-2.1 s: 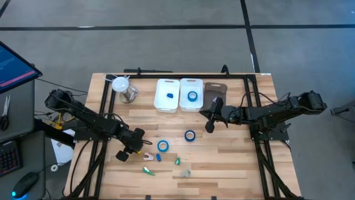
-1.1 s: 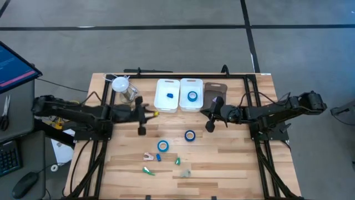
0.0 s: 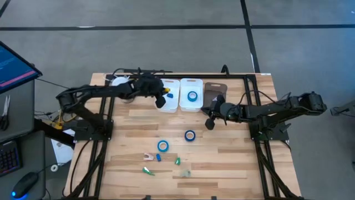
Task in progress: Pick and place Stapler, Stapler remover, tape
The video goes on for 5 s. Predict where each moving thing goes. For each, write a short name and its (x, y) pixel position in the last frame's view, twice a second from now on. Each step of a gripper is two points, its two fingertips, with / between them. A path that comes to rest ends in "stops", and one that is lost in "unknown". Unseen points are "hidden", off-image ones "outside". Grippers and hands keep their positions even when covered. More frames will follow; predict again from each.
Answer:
small yellow stapler: (166, 90) (165, 93) (164, 95) (163, 95) (165, 100) (168, 106) stops
robot's left gripper: (167, 91)/(168, 92) (166, 94)/(167, 95) (164, 96)/(165, 98) (163, 96)/(164, 98) (165, 94)/(166, 96) (167, 93)/(169, 97) (166, 94)/(166, 97) (162, 93)/(162, 96) (155, 115)/(155, 115) (147, 140)/(147, 140) (146, 146)/(145, 150)

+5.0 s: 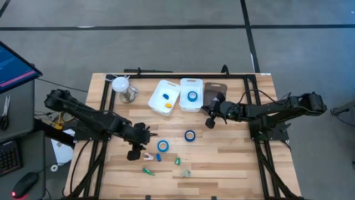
pink staple remover: (148, 157) (148, 157) (148, 157) (148, 157) (148, 157) (148, 156) (150, 131) (152, 106) (153, 98) (159, 97) (170, 96)
robot's left gripper: (146, 146)/(145, 150) (146, 147)/(145, 154) (148, 148)/(147, 155) (147, 150)/(146, 158) (147, 152)/(146, 156) (147, 152)/(147, 154) (154, 129)/(154, 131) (153, 99)/(154, 101) (152, 93)/(153, 94) (157, 93)/(158, 94) (172, 91)/(172, 93)
robot's right gripper: (201, 107)/(201, 107) (201, 107)/(201, 107) (201, 107)/(201, 107) (201, 107)/(201, 107) (201, 107)/(201, 107) (201, 107)/(201, 107) (201, 107)/(201, 107) (201, 108)/(201, 108) (209, 103)/(209, 103) (214, 99)/(214, 99) (212, 101)/(212, 101)

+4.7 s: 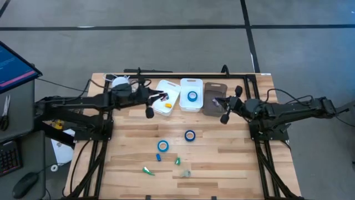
pink staple remover: (164, 97) (174, 94) (184, 92) (197, 91) (207, 95) (211, 99) (210, 100) (211, 103) (216, 109) stops
robot's left gripper: (164, 93)/(164, 94) (174, 91)/(174, 92) (185, 91)/(185, 92) (197, 89)/(197, 90) (207, 90)/(207, 91) (210, 97)/(210, 98) (208, 99)/(208, 100) (208, 97)/(208, 100) (208, 101)/(208, 102) (179, 109)/(179, 109) (159, 119)/(159, 119)
robot's right gripper: (215, 98)/(215, 98) (209, 104)/(209, 104) (208, 106)/(208, 106) (213, 100)/(213, 100) (215, 99)/(215, 99) (215, 99)/(215, 99) (215, 99)/(215, 99) (215, 99)/(215, 99) (215, 99)/(215, 99) (214, 103)/(214, 103) (214, 102)/(214, 102)

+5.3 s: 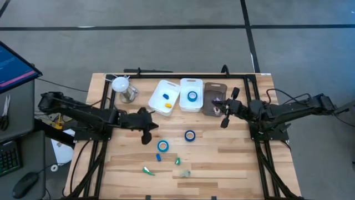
light blue tape roll: (163, 146) (163, 146) (163, 146) (163, 146) (163, 146) (163, 146) (164, 143) (166, 139) (175, 109) (182, 101) (188, 94)
robot's left gripper: (158, 127)/(158, 127) (158, 131)/(158, 131) (162, 140)/(162, 140) (160, 141)/(161, 144) (160, 140)/(162, 145) (160, 138)/(162, 144) (162, 140)/(163, 143) (167, 135)/(167, 135) (175, 104)/(175, 104) (187, 88)/(187, 89) (188, 93)/(188, 93)

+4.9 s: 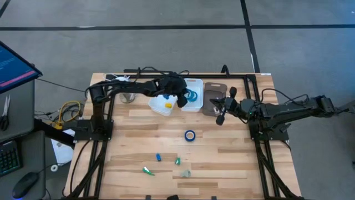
robot's left gripper: (188, 91)/(189, 92) (188, 93)/(188, 94) (190, 90)/(191, 93) (190, 88)/(191, 91) (175, 102)/(175, 102) (156, 129)/(156, 129) (150, 150)/(150, 151) (146, 156)/(146, 156) (146, 161)/(146, 161) (144, 170)/(144, 170) (146, 172)/(146, 173)

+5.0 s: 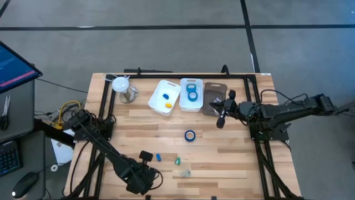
green and silver stapler: hidden hidden hidden hidden hidden hidden hidden (165, 103) (169, 86) hidden hidden
robot's left gripper: (146, 172)/(146, 173) (149, 172)/(147, 177) (151, 173)/(150, 178) (152, 171)/(151, 175) (153, 173)/(153, 174) (153, 173)/(153, 173) (164, 152)/(164, 153) (165, 99)/(165, 100) (173, 80)/(173, 80) (173, 81)/(173, 81) (173, 85)/(173, 85)

